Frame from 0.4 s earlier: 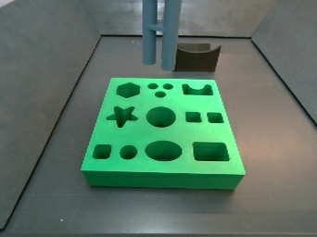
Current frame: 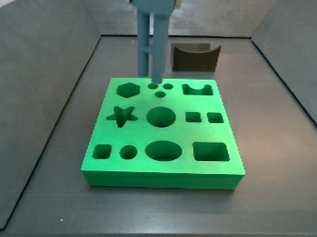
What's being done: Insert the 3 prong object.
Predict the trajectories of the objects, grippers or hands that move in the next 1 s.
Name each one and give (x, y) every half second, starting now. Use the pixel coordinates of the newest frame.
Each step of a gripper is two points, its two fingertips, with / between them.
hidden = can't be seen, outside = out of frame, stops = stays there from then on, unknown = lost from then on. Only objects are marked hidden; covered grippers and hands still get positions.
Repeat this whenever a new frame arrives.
blue three-prong peg: (153, 21) (150, 40) (159, 46)
robot gripper: (128, 1)/(177, 6) (128, 26)/(169, 34) (139, 31)/(179, 39)

